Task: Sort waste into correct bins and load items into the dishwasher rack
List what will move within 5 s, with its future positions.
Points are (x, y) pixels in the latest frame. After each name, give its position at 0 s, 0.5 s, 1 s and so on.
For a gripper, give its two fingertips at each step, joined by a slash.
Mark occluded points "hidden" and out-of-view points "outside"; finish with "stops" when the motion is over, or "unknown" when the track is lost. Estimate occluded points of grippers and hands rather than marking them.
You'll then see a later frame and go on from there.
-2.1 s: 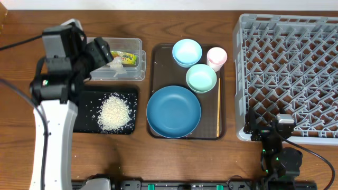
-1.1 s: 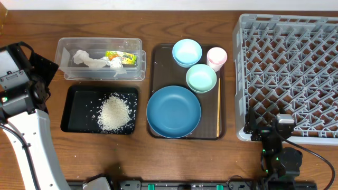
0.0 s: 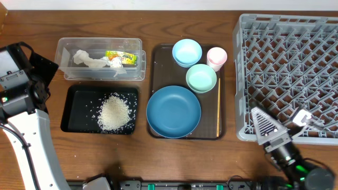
mint green bowl: (201, 79) (201, 79) (201, 79) (201, 79) (201, 79) (206, 70) (212, 61) (218, 51) (274, 52) (291, 62) (295, 67)
robot's right gripper: (254, 106)/(253, 101) (234, 65)/(257, 69) (170, 82)/(196, 74) (172, 75)/(197, 69) (178, 75)/(197, 73) (180, 81)/(192, 80) (185, 78)/(185, 78) (203, 55)/(203, 55) (291, 45)/(291, 45) (291, 52)/(291, 52) (301, 57)/(301, 57)

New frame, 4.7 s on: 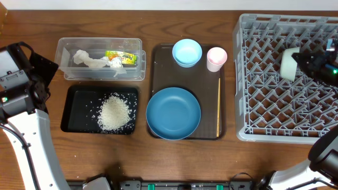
mint green bowl: (289, 64) (298, 69) (305, 74) (303, 82) stops
robot's right gripper: (294, 55)/(294, 55) (308, 60)/(308, 60) (325, 66)/(328, 74) (331, 55)/outside (319, 65)/(324, 69) (315, 73)/(315, 73) (314, 75)/(314, 75) (312, 77)/(312, 77) (316, 80)/(316, 80) (324, 74)/(324, 74) (306, 77)/(306, 77)

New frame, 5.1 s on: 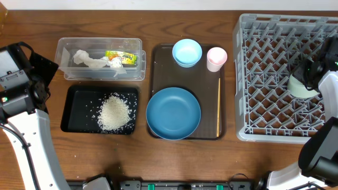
dark blue plate: (173, 113) (173, 113) (173, 113) (173, 113) (173, 113) (173, 113) (173, 113) (173, 113) (185, 103) (215, 76) (245, 51)
robot's right gripper: (306, 77)/(306, 77) (320, 80)/(320, 80) (294, 37)/(310, 48) (183, 69)/(202, 66) (163, 98)/(183, 92) (136, 125)/(151, 115) (144, 129)/(154, 122) (152, 133)/(158, 128) (153, 130)/(153, 130) (163, 97)/(163, 97) (254, 41)/(254, 41)

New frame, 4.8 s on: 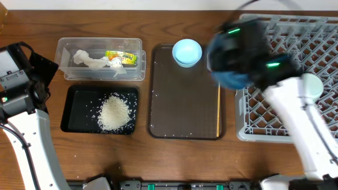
dark blue plate: (232, 60) (264, 38) (282, 29) (291, 28) (294, 31) (300, 29) (307, 27) (311, 54) stops
robot's right gripper: (216, 54)/(216, 54) (278, 27)/(278, 27) (271, 22)/(271, 22) (294, 24)/(294, 24) (297, 21)/(297, 21) (298, 19)/(298, 19) (313, 28)/(313, 28) (326, 48)/(326, 49) outside (265, 22)/(277, 25) (183, 40)/(200, 33)

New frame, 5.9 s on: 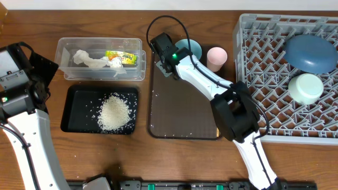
mint green bowl: (306, 89) (306, 89) (306, 89) (306, 89) (306, 89) (306, 89) (306, 89) (306, 89) (307, 89) (310, 90) (314, 92)
light blue bowl: (187, 53) (203, 47) (238, 54) (288, 84) (289, 95) (287, 103) (279, 102) (285, 105) (291, 108) (297, 106) (302, 96)
robot's right gripper: (167, 65)/(175, 59) (174, 66)/(174, 66) (219, 57)/(219, 57) (291, 80)/(291, 80) (287, 88)/(287, 88) (275, 96)/(275, 96) (276, 94)/(276, 94) (285, 98)/(285, 98) (293, 101)/(293, 101) (302, 103)/(302, 103) (302, 91)/(302, 91)

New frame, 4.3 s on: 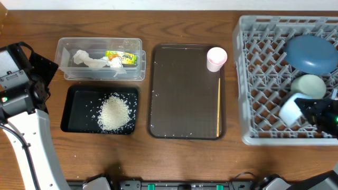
light blue bowl: (295, 109) (300, 100) (294, 82) (279, 73) (280, 78) (285, 83) (277, 78) (274, 77) (273, 73) (279, 77) (283, 85)
robot's right gripper: (298, 101)/(298, 101) (301, 98)/(301, 98) (287, 77)/(287, 77) (270, 68)/(270, 68) (272, 74)/(273, 74) (278, 78)/(278, 78) (270, 73)/(270, 73) (266, 73)/(266, 73) (265, 73)/(265, 73) (271, 80)/(272, 81) (281, 90)/(286, 97)

